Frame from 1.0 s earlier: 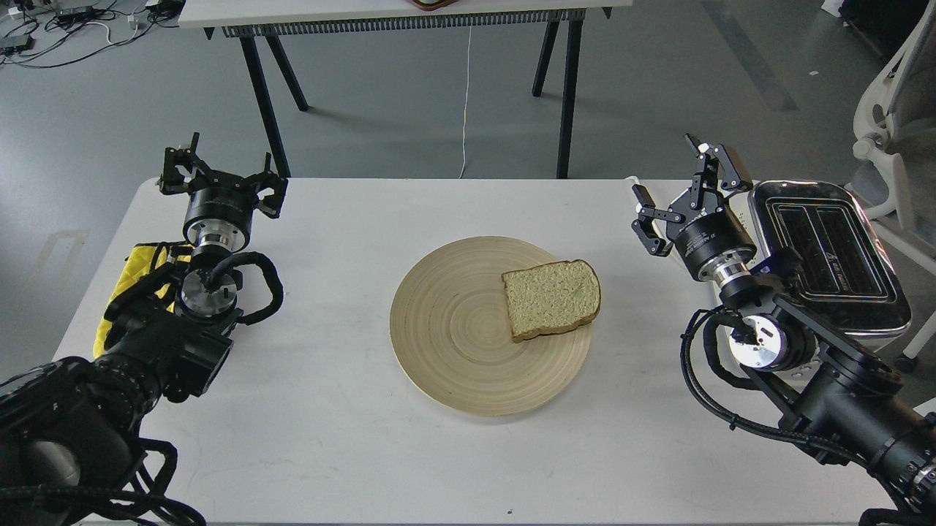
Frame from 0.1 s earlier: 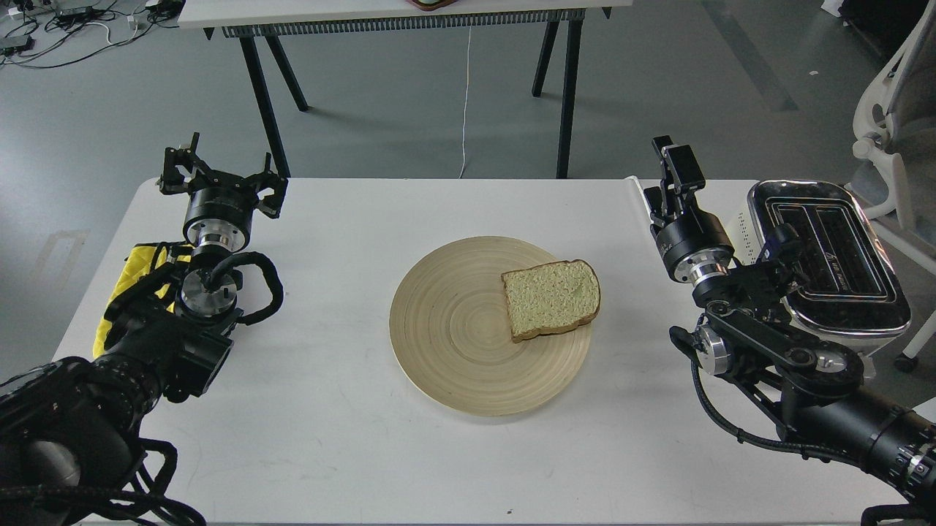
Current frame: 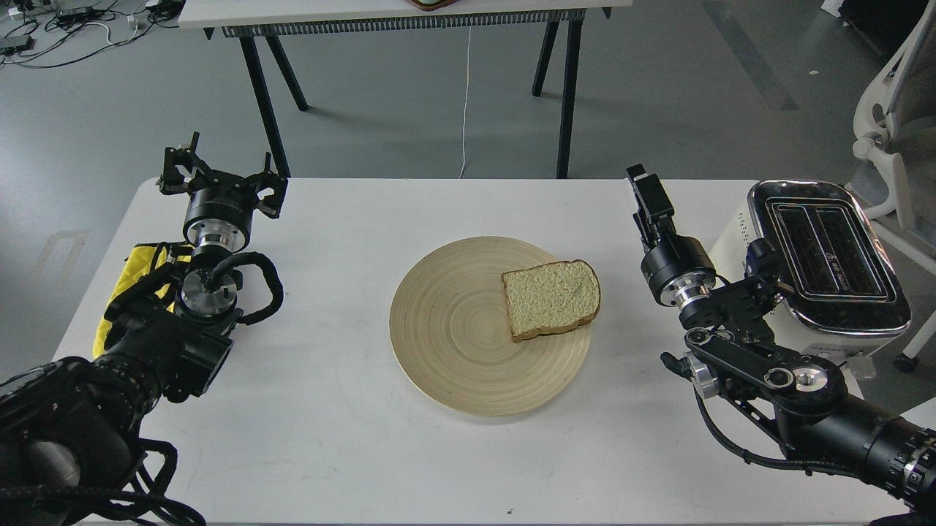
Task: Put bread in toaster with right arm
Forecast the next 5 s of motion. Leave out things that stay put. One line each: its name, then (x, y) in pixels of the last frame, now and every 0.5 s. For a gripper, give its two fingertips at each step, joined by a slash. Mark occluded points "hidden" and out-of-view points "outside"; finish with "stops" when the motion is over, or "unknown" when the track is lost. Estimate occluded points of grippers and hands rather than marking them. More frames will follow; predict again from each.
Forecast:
slice of bread: (550, 300) (550, 300) (550, 300) (582, 247) (614, 193) (836, 124) (892, 197) (880, 217) (833, 238) (812, 248) (812, 248)
robot's right gripper: (630, 173)/(637, 213) (604, 245)/(621, 276) (590, 277)/(599, 290) (594, 279)/(596, 280) (617, 221)/(617, 221) (908, 85)/(908, 85) outside outside (877, 191)/(910, 217) (865, 128)/(889, 170) (722, 82)/(690, 142)

